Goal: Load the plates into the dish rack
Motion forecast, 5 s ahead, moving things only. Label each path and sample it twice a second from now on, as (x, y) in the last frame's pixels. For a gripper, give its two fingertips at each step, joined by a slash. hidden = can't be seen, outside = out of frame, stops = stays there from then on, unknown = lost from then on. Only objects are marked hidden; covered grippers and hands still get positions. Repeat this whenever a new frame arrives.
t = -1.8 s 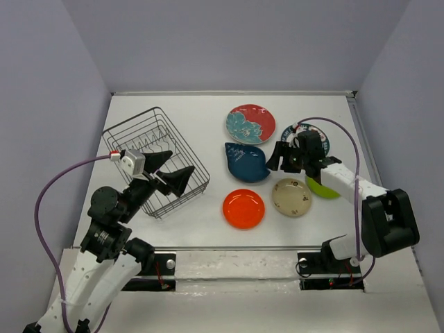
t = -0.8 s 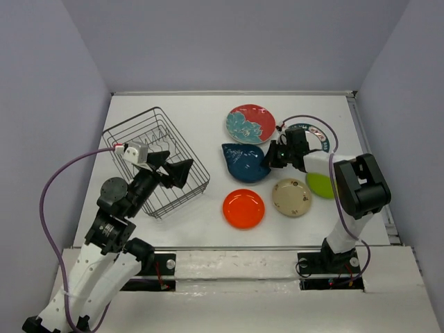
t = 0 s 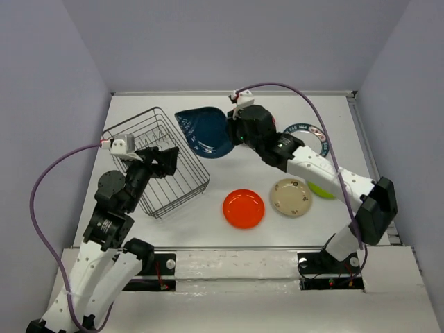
dark blue leaf-shaped plate: (206, 132) (174, 119) (169, 118) (170, 122) (169, 124) (170, 121) (168, 133) (170, 140) (178, 139) (185, 138) (181, 114)
wire dish rack: (156, 161) (156, 161) (156, 161) (156, 161) (157, 159) (158, 156) (158, 156) (160, 155) (163, 153) (166, 151) (168, 150)
left gripper: (157, 147)/(178, 148) (128, 145)/(152, 139) (118, 147)/(145, 139) (119, 148)/(146, 140) (122, 149)/(148, 141) stops
right gripper: (227, 129)/(230, 133) (183, 120)/(188, 120) (172, 123)/(178, 121) (171, 130)/(177, 128) (171, 132)/(177, 130) (174, 128)/(180, 126) (171, 142)/(177, 139) (173, 145)/(178, 143) (181, 143)/(187, 140) (189, 140)/(195, 138) (185, 119)/(191, 116)

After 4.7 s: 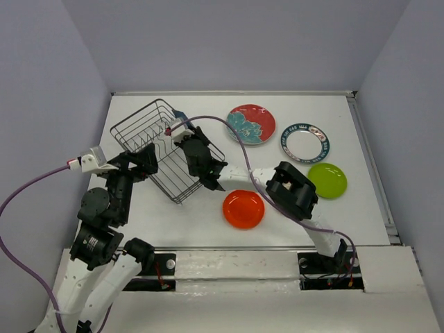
dark blue leaf-shaped plate: (187, 128) (177, 110) (168, 115) (165, 117) (164, 125) (168, 127) stops
red plate with teal flower: (250, 124) (250, 124) (250, 124) (250, 124) (250, 124) (250, 124) (250, 124) (250, 124) (250, 122) (215, 115) (187, 114)
left gripper: (128, 151)/(153, 144) (123, 149)/(150, 142) (120, 150)/(146, 142) (120, 150)/(146, 142) (120, 150)/(146, 142) (127, 151)/(153, 144) (136, 150)/(161, 145) (138, 149)/(163, 145) (136, 149)/(161, 145) (128, 151)/(154, 146) (123, 152)/(149, 147)
right gripper: (191, 130)/(196, 128) (181, 116)/(187, 113) (174, 120)/(179, 117) (171, 121)/(176, 119) (169, 127)/(174, 124) (185, 108)/(190, 129) (244, 134)/(252, 144) (260, 136)/(264, 141) (261, 131)/(262, 136) (223, 122)/(226, 126) (188, 119)/(194, 118)

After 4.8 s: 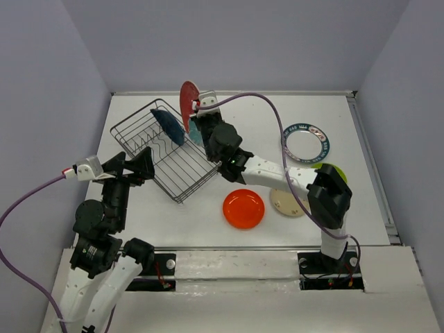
red plate with teal flower: (194, 114) (177, 113) (165, 121) (155, 127) (156, 124) (158, 126) (160, 130) stops
left gripper: (124, 152)/(150, 147) (121, 152)/(148, 147) (121, 152)/(147, 146) (121, 152)/(147, 146) (121, 152)/(147, 146) (121, 152)/(147, 146) (121, 152)/(147, 146) (125, 152)/(150, 147) (132, 151)/(157, 148) stops
right gripper: (194, 119)/(200, 119) (179, 119)/(184, 117) (165, 124)/(170, 122) (152, 128)/(158, 125) (153, 125)/(159, 122) (155, 127)/(160, 124) (160, 126)/(166, 127) (213, 112)/(217, 132) (320, 134)/(324, 144) (325, 142)/(332, 150) (320, 140)/(323, 144)

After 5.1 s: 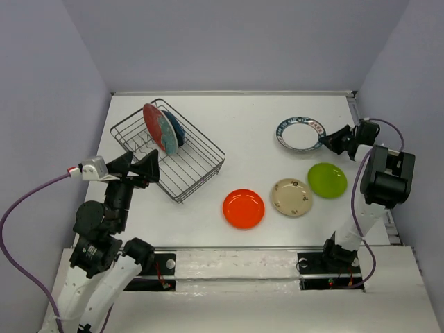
white plate with teal lettered rim: (301, 134) (221, 105) (158, 102) (148, 117) (150, 127) (151, 131) (155, 123) (155, 129) (154, 134) stops
left gripper: (132, 151)/(157, 149) (121, 154)/(146, 150) (110, 158)/(136, 151) (107, 160)/(132, 153) (107, 160)/(132, 153) (108, 160)/(132, 153) (108, 159)/(132, 153) (108, 159)/(132, 153) (108, 159)/(132, 153) (115, 156)/(140, 151) (122, 154)/(147, 151)
right gripper: (320, 139)/(323, 143) (244, 105)/(246, 110) (172, 103)/(175, 108) (151, 122)/(156, 122) (151, 134)/(157, 132) (152, 141)/(158, 138) (155, 134)/(161, 132) (155, 138)/(161, 135) (152, 140)/(160, 137) (230, 134)/(239, 148) (250, 173)/(260, 178)

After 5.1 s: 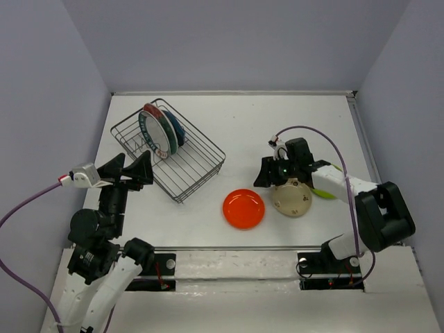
orange plate: (243, 209) (243, 209) (239, 214) (230, 207) (165, 150) (147, 128) (151, 123) (144, 139) (147, 135) (150, 132) (153, 145)
left gripper: (123, 153)/(149, 151) (123, 153)/(148, 151) (121, 154)/(147, 151) (121, 154)/(147, 151) (116, 155)/(142, 150) (112, 158)/(137, 150) (111, 159)/(135, 151) (110, 160)/(133, 151) stops
right gripper: (254, 185)/(264, 187) (249, 188)/(256, 188) (244, 198)/(248, 197) (240, 191)/(244, 191) (177, 138)/(180, 142) (152, 132)/(157, 132) (153, 133)/(158, 131) (148, 149)/(154, 146) (151, 140)/(157, 136) (153, 139)/(159, 135) (153, 144)/(162, 139)

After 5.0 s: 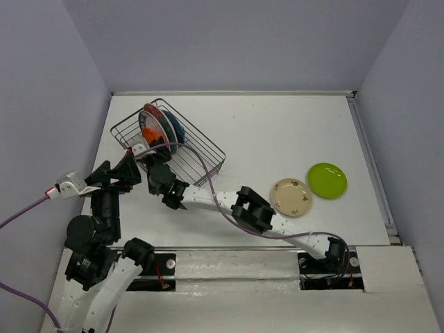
beige patterned plate: (291, 198) (291, 198) (291, 198) (291, 198) (288, 193) (271, 175) (200, 137) (142, 134) (143, 132) (144, 140) (145, 148)
left gripper: (108, 161)/(131, 151) (110, 160)/(134, 151) (160, 147)/(184, 150) (159, 150)/(183, 154) (154, 150)/(179, 154) (150, 150)/(175, 153) (136, 149)/(162, 148) (105, 148)/(130, 144) (111, 151)/(135, 148) stops
right gripper: (153, 144)/(162, 139) (167, 150)/(175, 156) (291, 175)/(296, 184) (306, 194)/(312, 200) (300, 200)/(305, 204) (286, 183)/(290, 188) (216, 140)/(219, 146) (149, 139)/(153, 140) (145, 142)/(151, 140) (146, 150)/(152, 147) (149, 155)/(155, 152)

